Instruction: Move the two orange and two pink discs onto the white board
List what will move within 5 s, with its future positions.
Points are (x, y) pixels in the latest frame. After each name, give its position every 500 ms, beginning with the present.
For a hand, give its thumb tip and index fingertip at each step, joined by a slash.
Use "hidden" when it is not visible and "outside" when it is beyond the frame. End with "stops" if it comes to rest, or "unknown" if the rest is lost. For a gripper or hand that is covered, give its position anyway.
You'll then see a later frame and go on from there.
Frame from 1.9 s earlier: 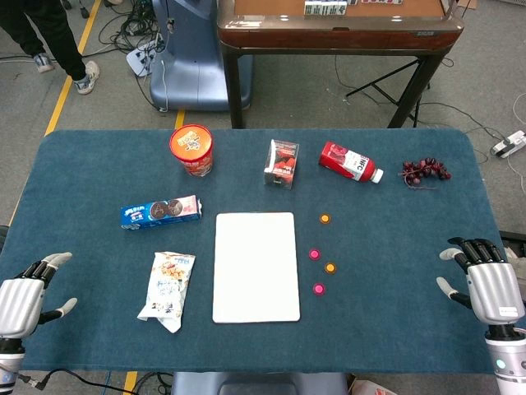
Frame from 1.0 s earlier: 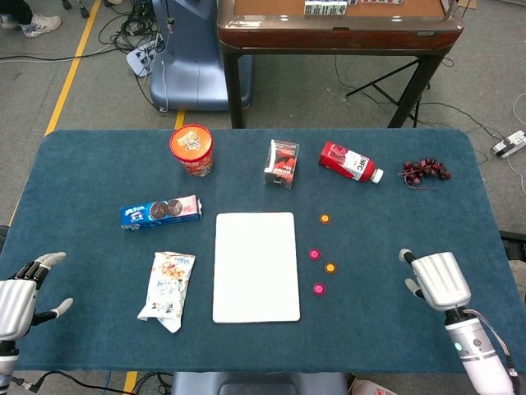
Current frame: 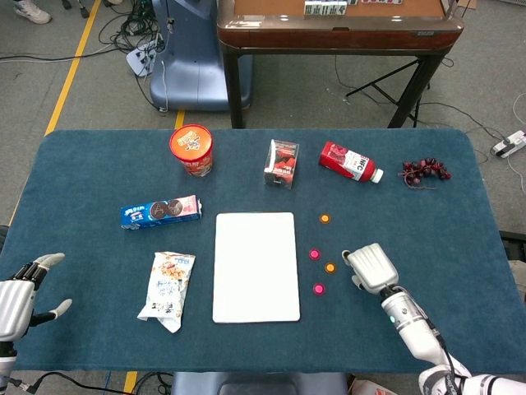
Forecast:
orange disc: (330, 267) (330, 267) (330, 267) (330, 267) (330, 267) (322, 269) (295, 283) (278, 293) stops
left robot hand: (71, 300)/(63, 255) (69, 300)/(62, 255) (68, 300)/(61, 255) (67, 300)/(60, 256) (67, 300)/(60, 256) (67, 300)/(61, 256) (65, 300)/(57, 255) (62, 300)/(54, 254) stops
right robot hand: (353, 277)/(347, 263) (343, 277)/(336, 261) (337, 274)/(330, 258) (334, 275)/(326, 260) (332, 274)/(326, 261) (325, 276)/(319, 263) (299, 289)/(292, 277) (284, 295)/(273, 280) (290, 273)/(274, 248) (313, 236)/(300, 209) (323, 219)/(319, 197)

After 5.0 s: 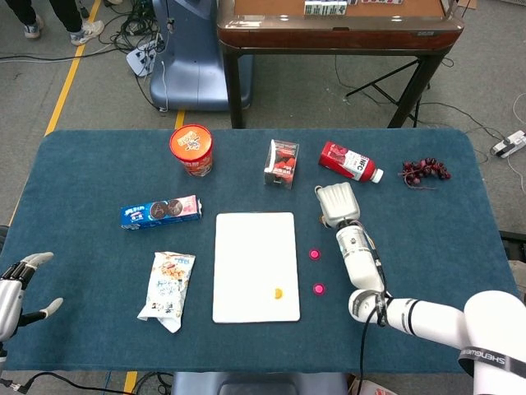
orange disc: (325, 218) (325, 218) (325, 218) (325, 218) (325, 218) (326, 218) (326, 219) (318, 222) (297, 243) (275, 278) (268, 292)
right robot hand: (323, 219)/(319, 197) (325, 224)/(322, 205) (325, 225)/(324, 208) (324, 226)/(321, 211) (325, 225)/(324, 211) (328, 225)/(325, 211) (328, 225)/(325, 212) (321, 228)/(317, 215) (301, 249)/(295, 236) (281, 284)/(272, 271) (274, 298)/(264, 285)

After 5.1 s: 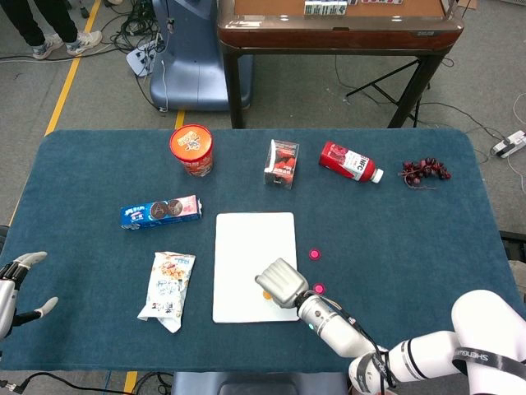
pink disc: (318, 289) (318, 289) (318, 289) (318, 289) (318, 289) (318, 289) (318, 289) (318, 289) (318, 289) (317, 287) (297, 266)
right robot hand: (274, 300)/(263, 286) (265, 302)/(254, 290) (269, 298)/(252, 280) (291, 290)/(276, 269) (318, 287)/(304, 266) (325, 292)/(312, 275) (326, 296)/(313, 279) (323, 295)/(311, 280) (321, 295)/(311, 280) (321, 293)/(311, 279) (301, 272)/(293, 258)

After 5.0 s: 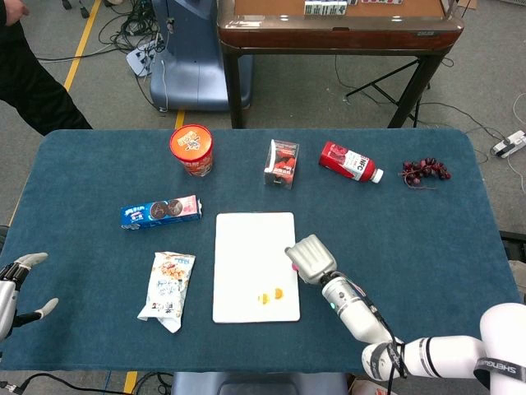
pink disc: (297, 266) (279, 256) (275, 255) (275, 255) (275, 255) (275, 255) (275, 255) (275, 255) (275, 255) (275, 255) hidden
pink disc: hidden (314, 254) (314, 254) (314, 254) (314, 254) (314, 254) (314, 254) (315, 257) (302, 257) (279, 263) (270, 259)
right robot hand: (301, 272)/(293, 258) (283, 262)/(274, 249) (289, 258)/(274, 236) (310, 249)/(298, 225) (323, 258)/(313, 236) (321, 262)/(311, 243) (320, 262)/(311, 244) (319, 263)/(311, 249) (306, 263)/(298, 249) (284, 270)/(275, 255) (275, 266)/(266, 252)

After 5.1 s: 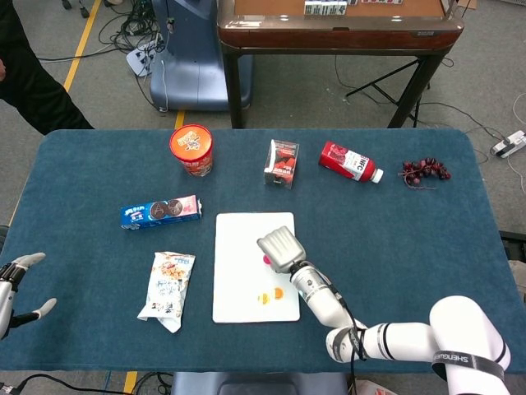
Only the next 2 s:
left robot hand: (55, 300)/(44, 254) (54, 300)/(43, 254) (57, 300)/(46, 255) (64, 302)/(56, 257) (71, 304)/(66, 259)
right robot hand: (273, 265)/(264, 251) (271, 267)/(257, 246) (283, 261)/(268, 238) (326, 252)/(317, 232) (367, 249)/(362, 230)

